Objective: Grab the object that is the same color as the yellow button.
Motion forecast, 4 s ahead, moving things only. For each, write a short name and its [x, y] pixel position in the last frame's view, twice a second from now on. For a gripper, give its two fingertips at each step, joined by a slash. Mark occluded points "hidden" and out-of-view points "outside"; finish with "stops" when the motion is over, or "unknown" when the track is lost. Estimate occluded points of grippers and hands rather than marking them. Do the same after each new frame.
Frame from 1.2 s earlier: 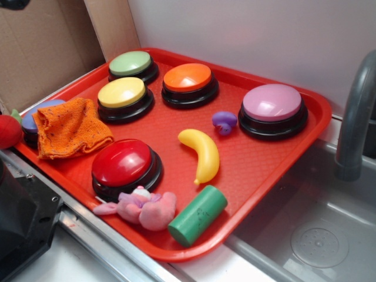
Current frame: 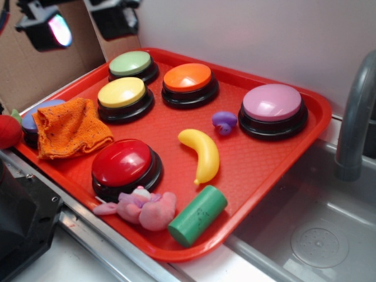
yellow toy banana: [204, 153] [204, 153] [204, 153] [206, 153] [208, 153] [205, 145] [180, 102] [156, 59] [141, 33]
black robot gripper: [58, 46]/[114, 36] [115, 90]/[173, 78] [160, 131]/[218, 119] [178, 148]/[230, 138] [186, 155]/[230, 148] [188, 151]/[224, 147] [164, 106]/[198, 103] [141, 60]/[172, 59] [127, 33]/[156, 33]

